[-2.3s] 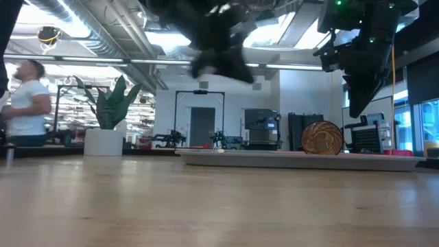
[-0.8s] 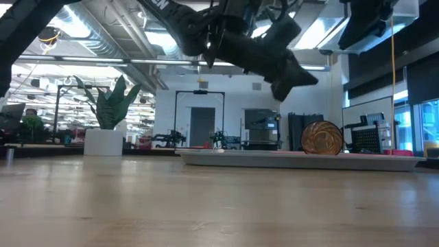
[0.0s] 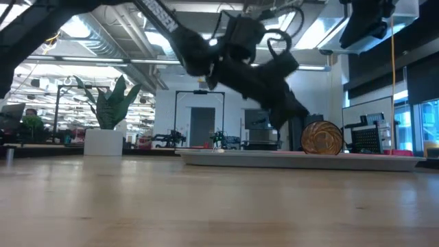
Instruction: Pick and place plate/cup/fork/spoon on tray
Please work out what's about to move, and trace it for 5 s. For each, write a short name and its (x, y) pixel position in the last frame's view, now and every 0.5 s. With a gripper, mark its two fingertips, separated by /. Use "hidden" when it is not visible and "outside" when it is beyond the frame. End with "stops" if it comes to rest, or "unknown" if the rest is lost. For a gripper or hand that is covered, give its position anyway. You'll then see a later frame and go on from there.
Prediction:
robot's left gripper: (308, 110)/(309, 112) (311, 107)/(313, 110) (310, 107)/(312, 110) (312, 111)/(314, 114) (313, 112)/(314, 115) (311, 114)/(313, 116) (311, 114)/(313, 117) (310, 119)/(312, 121) (313, 113)/(314, 115) (320, 120)/(321, 122) (327, 113)/(328, 116)
robot's right gripper: (341, 44)/(342, 48) (340, 43)/(341, 47) (339, 42)/(340, 46) (335, 39)/(336, 43) (335, 39)/(336, 43) (333, 37)/(334, 42) stops

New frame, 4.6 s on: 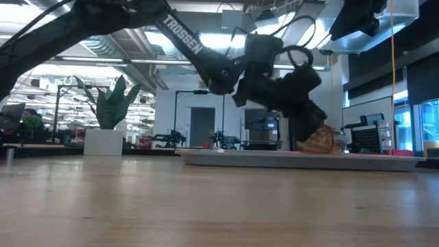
copper cup: (321, 139) (333, 139) stops
robot's left gripper: (325, 113)/(327, 116) (325, 114)/(325, 117) (321, 111)/(321, 114) (312, 111)/(312, 114) (297, 123)/(296, 126) (304, 115)/(303, 118) stops

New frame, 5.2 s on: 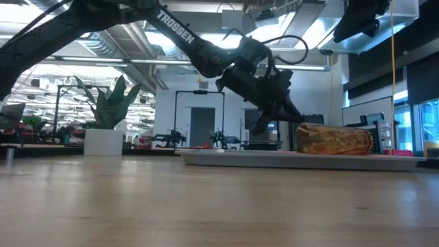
robot's left gripper: (303, 118)/(301, 121) (303, 118)/(302, 121) (305, 123)/(304, 126) (307, 116)/(306, 119) (308, 119)/(307, 122) (309, 121)/(307, 124) (312, 120)/(310, 123) (309, 112)/(308, 116) (287, 60)/(289, 61) (277, 26)/(278, 24) (267, 37)/(268, 35)
robot's right gripper: (334, 37)/(335, 42) (334, 37)/(335, 42) (334, 38)/(334, 43) (334, 38)/(334, 43) (334, 38)/(334, 43) (334, 38)/(334, 43) (334, 38)/(334, 43) (333, 38)/(334, 43) (335, 45)/(337, 49) (325, 62)/(328, 67) (316, 89)/(319, 93)

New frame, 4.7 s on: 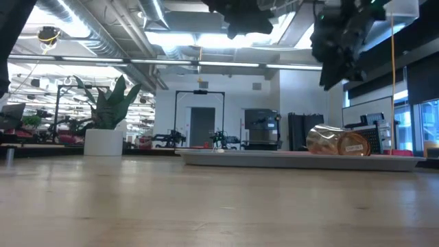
copper cup: (338, 141) (337, 141) (337, 141) (336, 141) (337, 141) (343, 141) (351, 140) (360, 139) (369, 137) (358, 139) (320, 140)
robot's left gripper: (272, 31)/(273, 29) (266, 39)/(267, 37) stops
robot's right gripper: (320, 86)/(324, 90) (317, 91)/(320, 95) (316, 112)/(320, 116) (313, 119)/(316, 122) (317, 122)/(320, 125) (317, 126)/(320, 129) (321, 126)/(324, 129) (329, 126)/(332, 130) (344, 137)/(347, 141) (345, 143)/(345, 143) (312, 115)/(312, 115)

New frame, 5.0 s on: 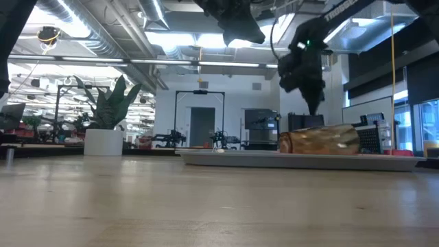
copper cup: (320, 140) (322, 140) (331, 139) (339, 139) (338, 139) (331, 139) (326, 137) (322, 135) (336, 135) (348, 137) (323, 138)
robot's right gripper: (312, 115)/(312, 115) (323, 76)/(323, 76) (350, 88)/(350, 89) (361, 107)/(365, 111) (373, 103)/(378, 106) (360, 124)/(365, 128) (349, 125)/(353, 129) (346, 126)/(346, 126) (354, 92)/(354, 92) (346, 68)/(346, 68) (342, 71)/(344, 73)

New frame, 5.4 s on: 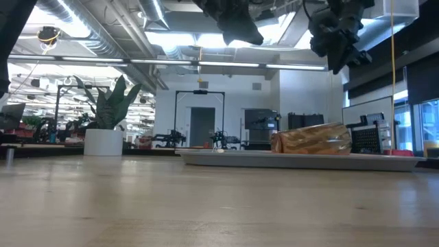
copper cup: (312, 139) (311, 139) (311, 139) (311, 139) (311, 139) (308, 140) (306, 140) (304, 140) (302, 140) (299, 139) (298, 139)
robot's right gripper: (330, 71)/(334, 74) (344, 68)/(348, 73) (337, 104)/(342, 109) (339, 113)/(343, 117) (338, 120)/(342, 125) (336, 121)/(340, 125) (331, 120)/(335, 124) (325, 127)/(328, 131) (319, 125)/(322, 128) (319, 134)/(322, 138) (308, 127)/(310, 131)

